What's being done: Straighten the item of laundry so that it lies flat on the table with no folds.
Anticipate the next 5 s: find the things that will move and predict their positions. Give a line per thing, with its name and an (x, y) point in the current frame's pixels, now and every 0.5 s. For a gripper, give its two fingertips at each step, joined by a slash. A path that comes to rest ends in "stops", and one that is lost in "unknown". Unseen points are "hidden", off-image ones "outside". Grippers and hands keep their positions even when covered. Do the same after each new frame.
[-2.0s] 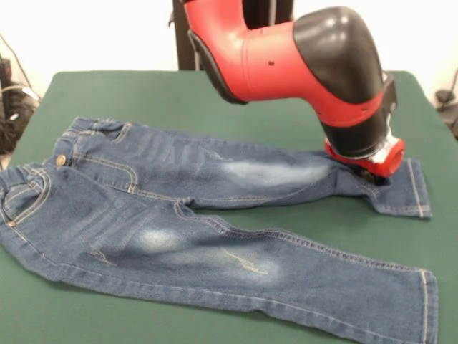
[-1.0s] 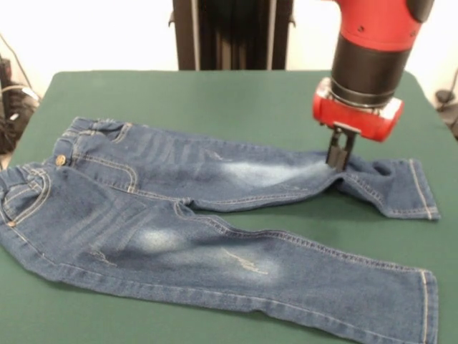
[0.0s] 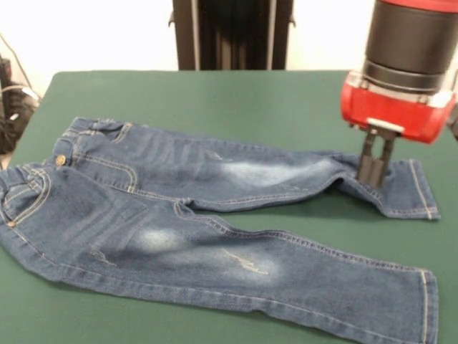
gripper: (375, 186)/(375, 186) (404, 191)/(404, 191) (377, 194)/(377, 194) (370, 207)/(370, 207) (374, 209)/(374, 209) (396, 192)/(396, 192) (409, 184)/(409, 184) (414, 182)/(414, 182) (434, 174)/(434, 174) (439, 165)/(439, 165) (410, 168)/(410, 168)

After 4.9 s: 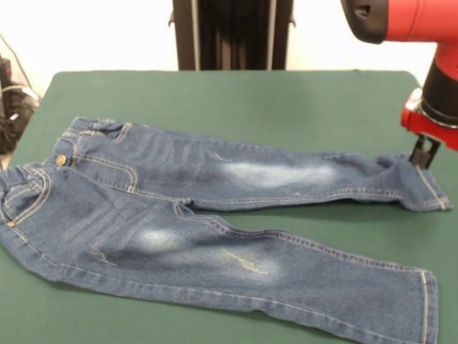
blue jeans: (216, 226) (216, 226) (217, 226) (217, 226) (217, 226) (217, 226) (218, 226) (218, 226) (219, 226) (223, 226) (228, 226)
gripper: (420, 166)/(420, 166) (397, 178)/(397, 178) (393, 191)/(393, 191) (395, 191)/(395, 191) (399, 192)/(399, 192) (413, 189)/(413, 189) (434, 185)/(434, 185) (435, 186)/(435, 186) (440, 188)/(440, 188) (453, 195)/(453, 195) outside

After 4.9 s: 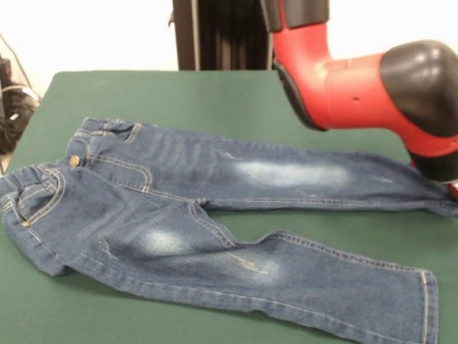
gripper: outside (450, 195)/(450, 195) (410, 177)/(410, 177) (397, 169)/(397, 169) (325, 195)/(325, 195) (302, 230)/(302, 230) (337, 265)/(337, 265) (380, 286)/(380, 286) (414, 301)/(414, 301) (414, 302)/(414, 302) (404, 297)/(404, 297)

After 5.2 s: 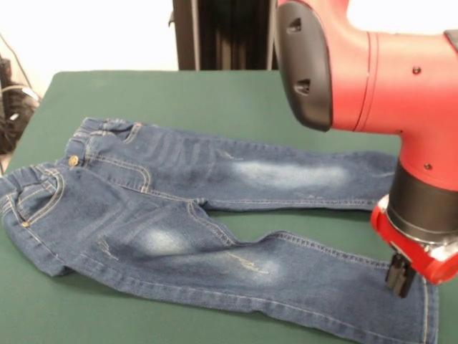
blue jeans: (228, 226) (228, 226) (228, 226) (228, 226) (232, 226) (241, 226) stops
gripper: (398, 294)/(398, 294) (384, 296)/(384, 296) (388, 296)/(388, 296) (402, 291)/(402, 291) (419, 288)/(419, 288) outside outside outside (417, 232)/(417, 232) (362, 226)/(362, 226) (330, 219)/(330, 219)

